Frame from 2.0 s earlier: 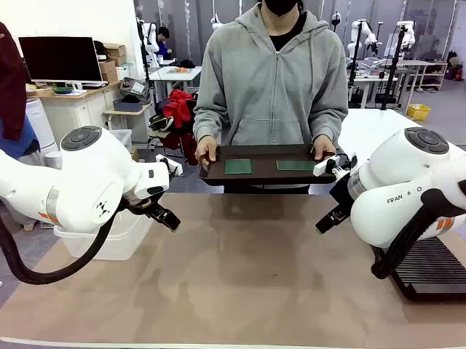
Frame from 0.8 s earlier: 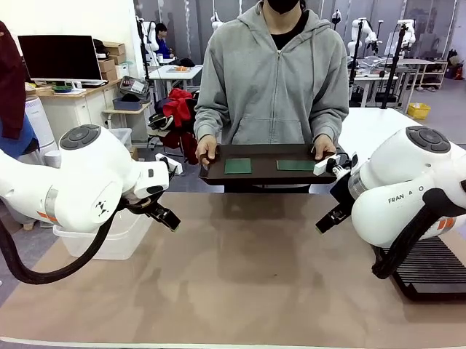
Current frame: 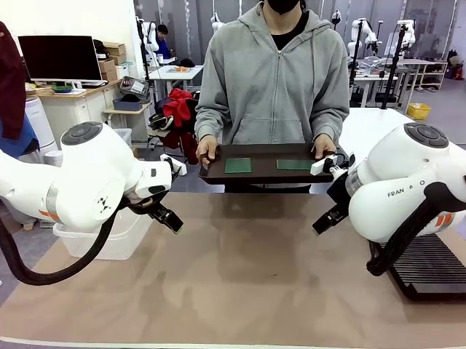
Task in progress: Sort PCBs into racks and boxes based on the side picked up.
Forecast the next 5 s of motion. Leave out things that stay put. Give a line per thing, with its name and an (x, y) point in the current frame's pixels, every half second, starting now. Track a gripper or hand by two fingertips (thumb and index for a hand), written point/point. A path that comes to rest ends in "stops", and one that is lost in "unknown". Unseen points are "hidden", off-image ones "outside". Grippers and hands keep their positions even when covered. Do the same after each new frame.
hand on the right: (318, 158)/(327, 159) (318, 158)/(328, 159) (319, 158)/(328, 160) (319, 159)/(328, 161) (319, 159)/(327, 160) (318, 159)/(327, 160) (318, 159)/(327, 160) (319, 159)/(327, 161) (318, 160)/(327, 161) (318, 160)/(327, 161) (310, 160)/(316, 162)
robot's left gripper: (178, 232)/(156, 217) (179, 221)/(163, 205) (171, 179)/(157, 163) (148, 157)/(137, 141) (123, 151)/(114, 136) (123, 151)/(114, 136) (123, 146)/(113, 131) (118, 129)/(108, 115) stops
robot's right gripper: (341, 217)/(319, 232) (341, 216)/(321, 228) (368, 176)/(349, 185) (393, 150)/(378, 159) (440, 134)/(428, 142) (441, 134)/(428, 142) (442, 134)/(429, 142) (450, 124)/(436, 132) (453, 118)/(438, 126) stops

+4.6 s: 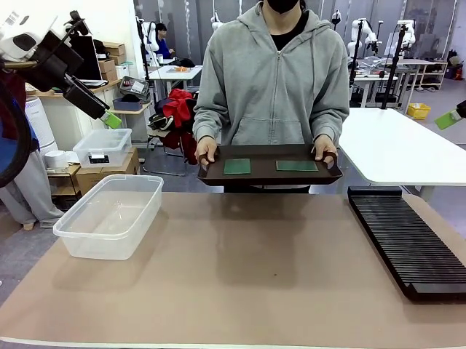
large green circuit board: (296, 166) (296, 165) (296, 164) (295, 135) (339, 71) (342, 115) (342, 123) (348, 129) (351, 131) stops
small green circuit board: (237, 167) (237, 164) (238, 162) (232, 160) (216, 154) (207, 160) (209, 163) (217, 166) (220, 166) stops
dark brown tray with handles: (269, 165) (269, 164) (269, 162) (264, 159) (247, 150) (237, 157) (239, 162) (247, 165) (250, 166) stops
hand on the left: (212, 161)/(205, 164) (212, 159)/(205, 162) (213, 156)/(206, 159) (208, 156)/(199, 159) (194, 153)/(183, 156) (184, 156)/(174, 160) (187, 159)/(177, 162) (195, 160)/(186, 163) stops
hand on the right: (318, 160)/(327, 161) (308, 160)/(313, 163) (298, 159)/(300, 165) (301, 129)/(299, 134) (334, 75)/(325, 79) (340, 111)/(329, 120) (339, 118)/(329, 127) (344, 123)/(336, 133) (347, 126)/(339, 136) stops
robot's right gripper: (454, 116)/(439, 124) (454, 116)/(439, 124) (454, 116)/(439, 124) (454, 116)/(439, 124) (454, 116)/(439, 124) (454, 116)/(439, 124) (454, 116)/(439, 124) (454, 116)/(439, 124) (454, 116)/(439, 124) (444, 121)/(431, 125) (423, 120)/(418, 101)

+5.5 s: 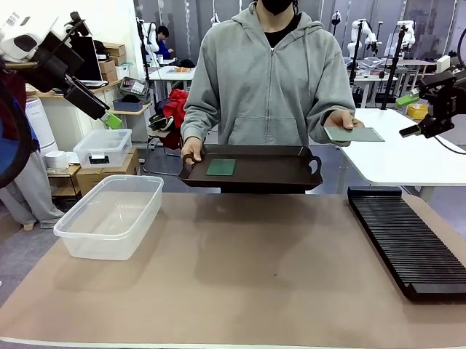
large green circuit board: (354, 134) (354, 134) (353, 134) (353, 135) (354, 134) (356, 130) (357, 128) (357, 126) stops
hand on the right: (349, 128)/(342, 137) (349, 128)/(342, 138) (348, 129)/(341, 138) (348, 129)/(341, 138) (348, 128)/(341, 137) (350, 125)/(341, 135) (351, 123)/(342, 132) (352, 121)/(342, 131) (352, 120)/(342, 130) (340, 131)/(335, 140) (324, 145)/(326, 152)
robot's right gripper: (402, 132)/(399, 103) (403, 131)/(400, 102) (381, 140)/(385, 108) (371, 142)/(377, 109) (360, 132)/(363, 118) (363, 123)/(363, 121) stops

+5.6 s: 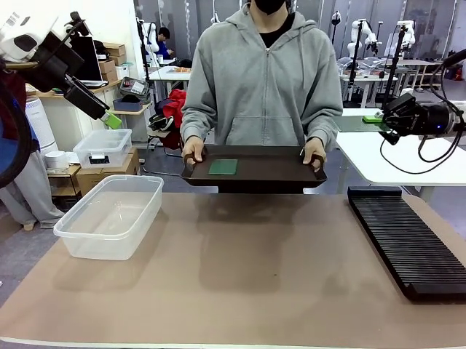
large green circuit board: (360, 124) (373, 121) (384, 128) (395, 135) (397, 136) (409, 147) (412, 156) (411, 161) (411, 162) (410, 170) (407, 181)
robot's right gripper: (364, 122)/(365, 121) (380, 114)/(381, 114) (400, 124)/(400, 124) (402, 129)/(402, 129) (399, 127)/(400, 127) (421, 139)/(421, 140) (417, 156)/(418, 157) (418, 155)/(419, 155) (418, 155)/(418, 155) (419, 163)/(419, 164) (414, 175)/(414, 175)

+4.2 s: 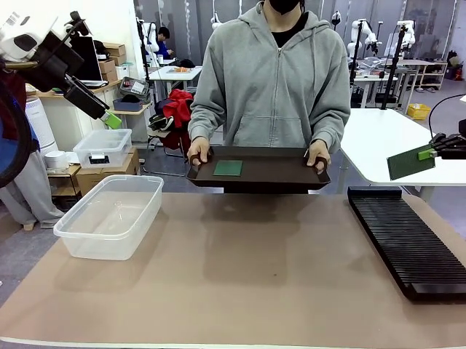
large green circuit board: (411, 162) (409, 175) (404, 185) (396, 194) (392, 201) (390, 200) (387, 198) (387, 200) (387, 201) (387, 201) (389, 205)
robot's right gripper: (418, 156)/(418, 156) (418, 168)/(419, 169) (411, 179)/(412, 179) (403, 188)/(403, 189) (398, 196)/(398, 196) (396, 196)/(397, 196) (393, 193)/(393, 194) (393, 196)/(393, 196) (393, 198)/(394, 198) stops

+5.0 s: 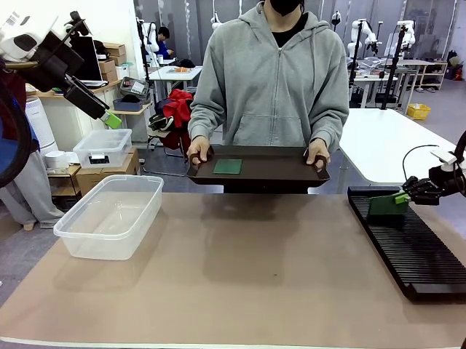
robot's right gripper: (392, 197)/(396, 201) (392, 198)/(402, 207) (393, 189)/(410, 204) (397, 178)/(415, 194) (397, 180)/(415, 195) (397, 178)/(415, 194) (404, 154)/(426, 164) (411, 131)/(430, 134) (412, 121)/(428, 125) (412, 124)/(428, 127) (427, 98)/(437, 103)

